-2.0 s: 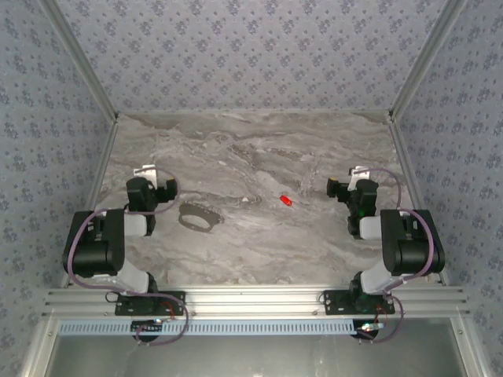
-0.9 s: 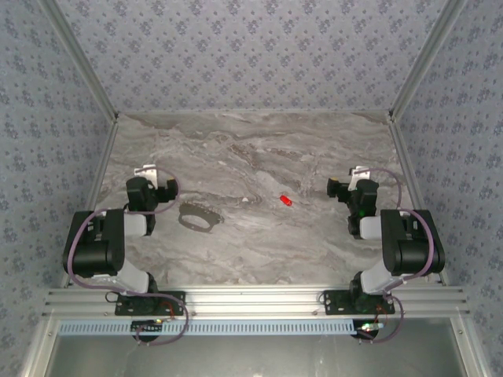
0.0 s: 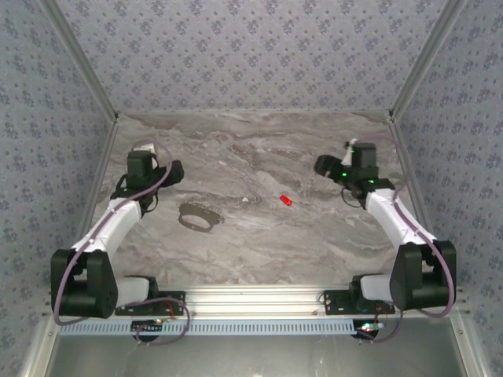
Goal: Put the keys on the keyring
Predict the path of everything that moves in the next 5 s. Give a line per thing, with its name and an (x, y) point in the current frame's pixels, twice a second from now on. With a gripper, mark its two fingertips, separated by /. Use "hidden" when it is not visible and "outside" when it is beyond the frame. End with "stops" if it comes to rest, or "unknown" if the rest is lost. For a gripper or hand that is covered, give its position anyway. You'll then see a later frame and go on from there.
metal plate with keyrings: (200, 217) (200, 217) (200, 217) (200, 217) (201, 215) (206, 208) (209, 206) (211, 205) stops
robot's left gripper: (150, 174)/(176, 166) (187, 197)/(212, 188) (202, 220)/(227, 211) (205, 222)/(229, 214) (205, 221)/(231, 215) (225, 204)/(250, 200) (220, 193)/(246, 188) (191, 208)/(215, 200) (182, 202)/(205, 193) (181, 181)/(203, 170) (181, 181)/(203, 169)
robot's right gripper: (319, 163)/(338, 171) (271, 193)/(289, 194) (276, 188)/(293, 191) (280, 190)/(297, 193) (283, 191)/(301, 195) (286, 193)/(303, 197) (281, 193)/(297, 197) (256, 193)/(271, 195) (241, 190)/(254, 188) (237, 196)/(247, 193) (234, 198)/(243, 194)

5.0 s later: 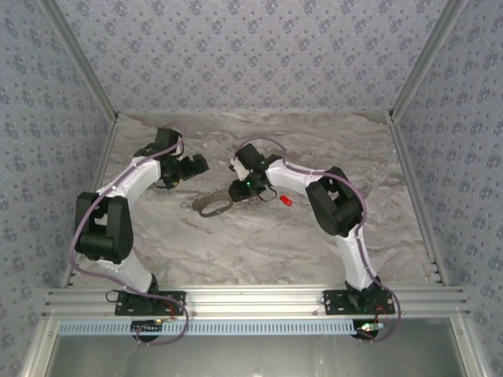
metal plate with keyrings: (213, 203) (213, 203) (212, 191) (218, 185) (218, 183) (217, 182) (217, 181) (222, 176) stops
robot's right gripper: (234, 197)/(243, 194) (230, 194)/(237, 191) (231, 192)/(232, 191) (241, 198)/(241, 198) (242, 200)/(248, 199) (223, 191)/(230, 189) (224, 196)/(231, 195) (232, 190)/(239, 189) (237, 181)/(244, 180) (241, 178)/(248, 177) (243, 185)/(250, 182)

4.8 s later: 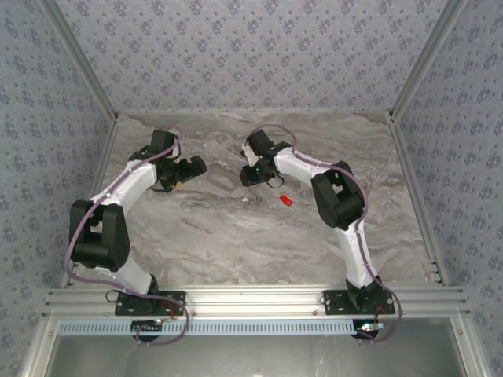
metal plate with keyrings: (226, 175) (226, 175) (225, 175) (225, 175) (225, 175) (224, 175) (225, 171) (240, 164) (250, 147) (248, 134) (247, 134)
robot's left gripper: (180, 184)/(202, 171) (180, 179)/(202, 166) (180, 177)/(202, 165) (180, 176)/(202, 164) (180, 176)/(202, 164) (180, 176)/(202, 164) (183, 166)/(205, 153) (197, 148)/(211, 137) (220, 110)/(224, 106) (237, 104)/(239, 102) (246, 106)/(249, 104)
robot's right gripper: (245, 182)/(252, 180) (242, 184)/(249, 181) (242, 184)/(249, 180) (241, 185)/(248, 181) (242, 185)/(248, 181) (244, 181)/(245, 181) (241, 173)/(242, 173) (241, 150)/(241, 150) (247, 125)/(248, 125) (255, 107)/(255, 107) (254, 112)/(255, 112)

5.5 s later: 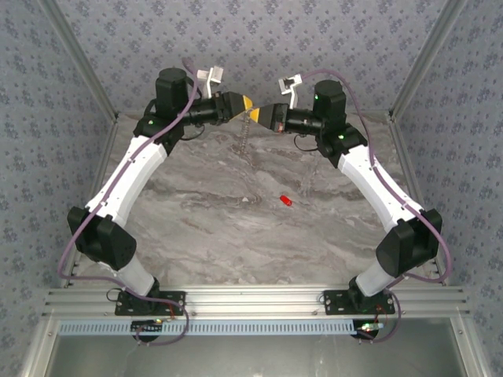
metal plate with keyrings: (245, 137) (247, 139) (249, 140) (249, 139) (249, 137) (250, 133) (251, 128) (252, 123) (253, 117) (253, 118) (258, 116)
robot's left gripper: (248, 107)/(251, 104) (250, 108)/(252, 106) (252, 110)/(256, 108) (253, 109)/(255, 109) (254, 104)/(254, 104) (254, 95)/(254, 95) (254, 91)/(254, 91) (254, 91)/(254, 91) (254, 84)/(254, 84) stops
robot's right gripper: (251, 115)/(252, 115) (252, 115)/(252, 115) (252, 116)/(253, 116) (254, 115)/(254, 115) (257, 108)/(259, 110) (275, 90)/(278, 94) (266, 92)/(270, 96) (272, 97)/(275, 100) (272, 97)/(275, 99) (265, 85)/(267, 86) (263, 85)/(266, 86)

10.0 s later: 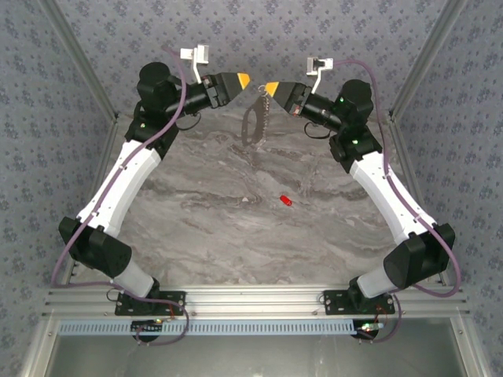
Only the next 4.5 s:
metal plate with keyrings: (256, 121) (265, 112) (259, 113) (258, 119) (261, 121) (261, 126) (261, 130) (264, 132) (264, 135) (263, 137)
robot's left gripper: (242, 79)/(248, 78) (253, 88)/(256, 88) (255, 84)/(257, 84) (258, 85)/(260, 85) (260, 86)/(260, 86) (260, 98)/(260, 98) (260, 103)/(260, 103) (261, 105)/(261, 105) stops
robot's right gripper: (267, 86)/(268, 86) (269, 81)/(269, 81) (266, 82)/(266, 82) (265, 82)/(265, 82) (280, 81)/(281, 85) (286, 85)/(290, 87) (269, 99)/(275, 98) (267, 104)/(270, 103) stops

